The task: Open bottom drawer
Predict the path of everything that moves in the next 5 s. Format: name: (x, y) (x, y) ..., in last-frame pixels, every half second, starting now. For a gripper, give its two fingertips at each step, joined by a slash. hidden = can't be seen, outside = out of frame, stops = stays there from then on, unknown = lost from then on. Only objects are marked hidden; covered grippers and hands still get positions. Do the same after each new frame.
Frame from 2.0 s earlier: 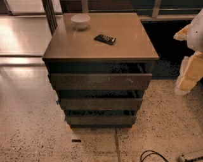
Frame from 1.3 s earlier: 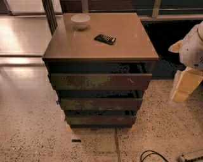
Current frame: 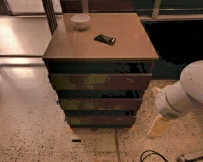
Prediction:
white robot gripper with yellow fingers: (153, 88)/(149, 138) (138, 101)/(138, 146) (131, 106)/(132, 149) (128, 108)/(130, 150) (126, 112)/(129, 152) (125, 117)/(127, 155) (124, 122)/(125, 158) (123, 120)/(124, 155) (121, 120)/(123, 154) (113, 120)/(117, 152) (109, 120)/(115, 150)

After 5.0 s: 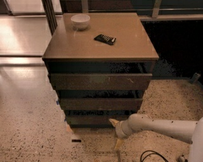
white robot gripper with yellow fingers: (109, 120)/(115, 150) (108, 119)/(113, 147) (106, 117)/(111, 145) (105, 116)/(110, 142) (104, 115)/(109, 140) (104, 113)/(109, 137) (102, 115)/(108, 138) (101, 116)/(107, 140) (101, 115)/(107, 138) (101, 114)/(106, 137) (101, 115)/(106, 137)

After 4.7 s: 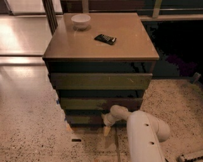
dark gray drawer: (101, 118) (101, 119) (101, 120) (101, 121) (101, 121) (101, 121) (101, 125) (101, 129) stops
white robot gripper with yellow fingers: (101, 114)/(105, 136) (101, 115)/(106, 137) (102, 115)/(106, 138) (102, 116)/(107, 139) (102, 116)/(107, 139) (102, 117)/(107, 140) (103, 121)/(107, 145) (103, 125)/(107, 150) (103, 126)/(107, 152) (103, 128)/(107, 154) (103, 131)/(107, 158)

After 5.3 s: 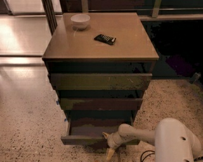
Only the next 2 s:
dark gray drawer: (101, 129) (101, 131) (101, 132) stops
white robot gripper with yellow fingers: (103, 133)/(107, 161) (102, 136)/(108, 161) (102, 138)/(108, 161) (102, 139)/(108, 161) (102, 140)/(108, 161)

